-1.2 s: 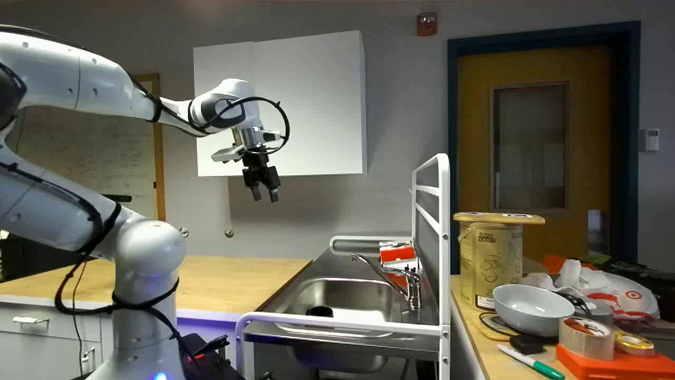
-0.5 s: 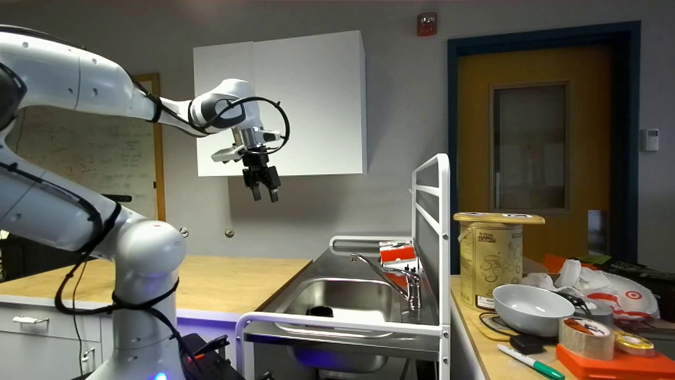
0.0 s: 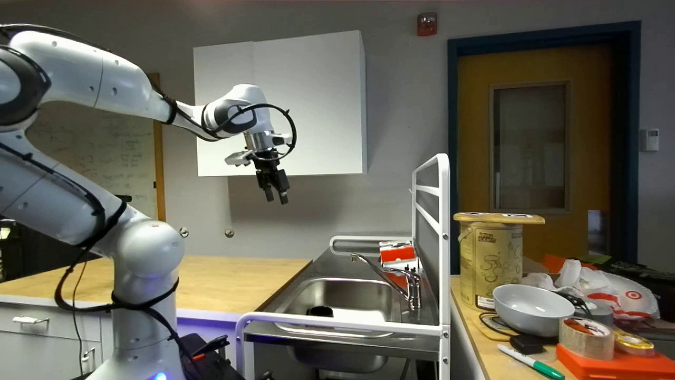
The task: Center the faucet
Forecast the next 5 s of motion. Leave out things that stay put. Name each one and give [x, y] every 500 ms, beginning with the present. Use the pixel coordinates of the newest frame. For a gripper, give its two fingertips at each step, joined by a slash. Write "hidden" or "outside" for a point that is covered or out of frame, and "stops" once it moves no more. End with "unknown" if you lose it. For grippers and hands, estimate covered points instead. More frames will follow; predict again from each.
gripper: [285, 203]/[271, 200] [301, 209]/[293, 204] [324, 212]/[320, 205] [347, 227]/[346, 220] [362, 242]/[362, 237] [359, 252]/[364, 246] [354, 258]/[362, 254] [351, 265]/[357, 262] [350, 270]/[351, 270] [350, 274]/[350, 274] [350, 275]/[350, 275]

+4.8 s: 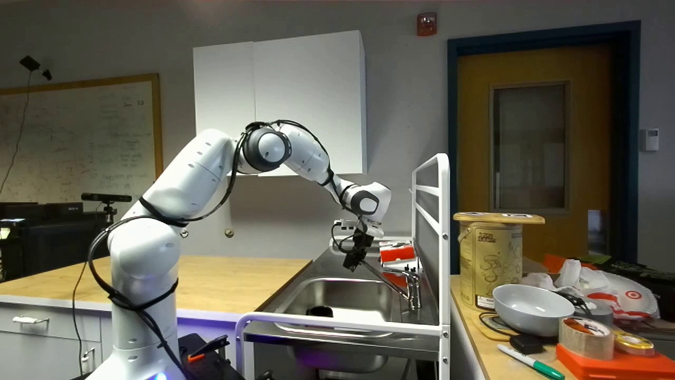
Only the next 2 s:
gripper: [350, 274]/[350, 274] [350, 278]/[350, 278] [351, 285]/[351, 285] stops

